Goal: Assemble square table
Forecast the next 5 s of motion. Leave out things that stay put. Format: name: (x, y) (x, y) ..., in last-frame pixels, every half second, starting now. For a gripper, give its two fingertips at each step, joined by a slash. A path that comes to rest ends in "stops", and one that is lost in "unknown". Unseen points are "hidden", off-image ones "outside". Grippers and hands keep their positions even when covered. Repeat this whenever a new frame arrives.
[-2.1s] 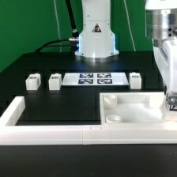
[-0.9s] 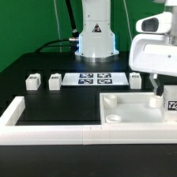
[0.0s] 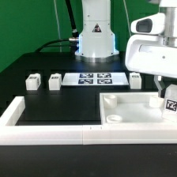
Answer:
gripper: (167, 98)/outside (167, 97)/(175, 102) (172, 97)/(173, 102) (172, 96)/(170, 103) outside/(174, 102) outside outside (175, 64)/outside (167, 67)/outside (151, 71)/(175, 73) (145, 74)/(174, 74)

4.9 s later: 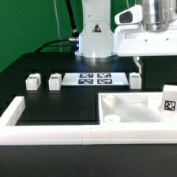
white table leg with tags: (135, 80) (135, 80) (135, 80) (135, 80) (135, 80) (135, 80) (135, 80) (134, 80) (126, 63) (121, 64) (116, 64)
gripper: (148, 73)/(175, 73) (132, 79)/(158, 78) (131, 79)/(156, 77) (125, 79)/(148, 78) (127, 78)/(150, 79) (126, 80)/(148, 81) (129, 80)/(143, 81) (130, 81)/(140, 81) (121, 63)/(132, 64) (117, 58)/(128, 58) (109, 58)/(124, 57)

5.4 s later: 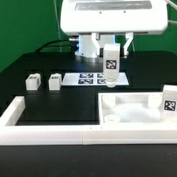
white table leg with tags: (111, 64) (115, 76) (118, 89) (118, 96) (115, 97) (114, 100) (116, 100) (115, 100) stops
gripper: (105, 57)/(119, 57) (95, 73)/(110, 74) (109, 89)/(124, 90) (112, 88)/(128, 89) (106, 89)/(121, 90) (107, 92)/(122, 94) (98, 92)/(130, 94) (97, 93)/(130, 95) (88, 84)/(123, 84) (96, 88)/(130, 86) (95, 91)/(128, 91)

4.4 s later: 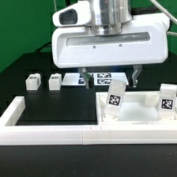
white table leg with tags: (167, 102) (167, 102) (168, 102) (168, 102) (171, 104) stops
white square tabletop: (133, 109) (133, 109) (133, 109) (134, 109) (137, 110) stops
gripper: (94, 87)/(128, 86) (95, 91)/(129, 90) (104, 91)/(119, 91) (106, 90)/(117, 94) (112, 91)/(116, 96) (105, 89)/(126, 97) (98, 92)/(130, 95) (101, 95)/(128, 96) (106, 95)/(120, 97) (106, 95)/(111, 99) (103, 93)/(112, 101)

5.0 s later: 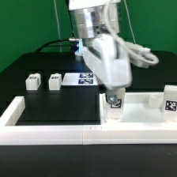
gripper: (103, 93)/(112, 101) (98, 95)/(125, 100) (102, 96)/(126, 99) (108, 96)/(120, 99) (115, 95)/(117, 100) (116, 94)/(121, 102) (108, 94)/(129, 102) (101, 95)/(133, 99) (109, 96)/(121, 99) (114, 96)/(116, 100) (109, 94)/(120, 102)

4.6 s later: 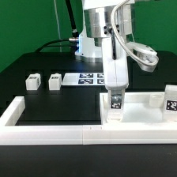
gripper: (116, 96)/(117, 100) (105, 95)/(122, 102) (100, 97)/(132, 101) (105, 98)/(126, 101) (108, 98)/(120, 101) (109, 98)/(111, 101) (109, 96)/(118, 103) (104, 97)/(130, 102) (102, 99)/(130, 100) (108, 99)/(121, 101) (113, 97)/(115, 102)

